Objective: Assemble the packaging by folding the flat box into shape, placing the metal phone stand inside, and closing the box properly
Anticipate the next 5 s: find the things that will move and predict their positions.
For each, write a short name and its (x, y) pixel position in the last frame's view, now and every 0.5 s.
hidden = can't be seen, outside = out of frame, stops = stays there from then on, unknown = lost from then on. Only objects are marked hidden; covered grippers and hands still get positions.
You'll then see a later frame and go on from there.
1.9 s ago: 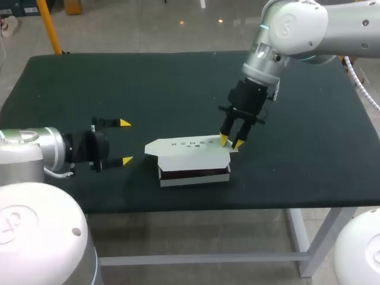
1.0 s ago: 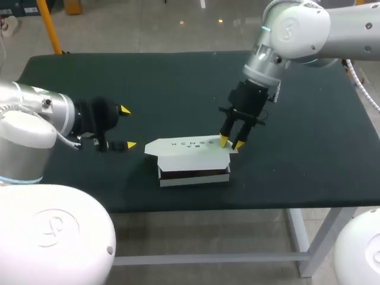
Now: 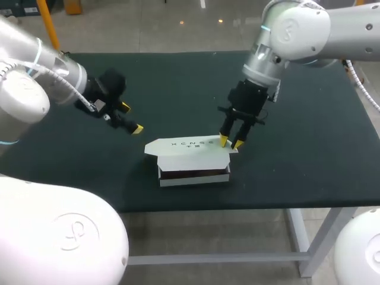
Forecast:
robot's left gripper: (131, 118) (135, 114) (140, 117) (143, 117) (150, 127) (153, 137) (154, 143) (155, 147) (156, 151) (157, 155) (157, 157)
robot's right gripper: (231, 145) (231, 145) (230, 145) (229, 145) (229, 146) (229, 147) (229, 150) (230, 151) (231, 152) stops

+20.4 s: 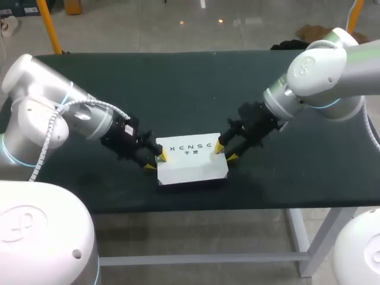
robot's left gripper: (157, 160) (157, 159) (157, 156) (157, 154) (157, 152) (158, 149) (158, 148) (157, 147) stops
robot's right gripper: (225, 154) (224, 153) (224, 152) (224, 150) (224, 147) (224, 145) (224, 144) (223, 141) stops

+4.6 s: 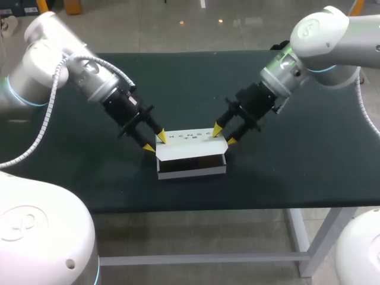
robot's left gripper: (158, 143) (157, 145) (156, 145) (155, 144) (155, 143) (155, 139) (153, 138) stops
robot's right gripper: (222, 138) (222, 140) (221, 139) (220, 138) (219, 137) (220, 135) (219, 134) stops

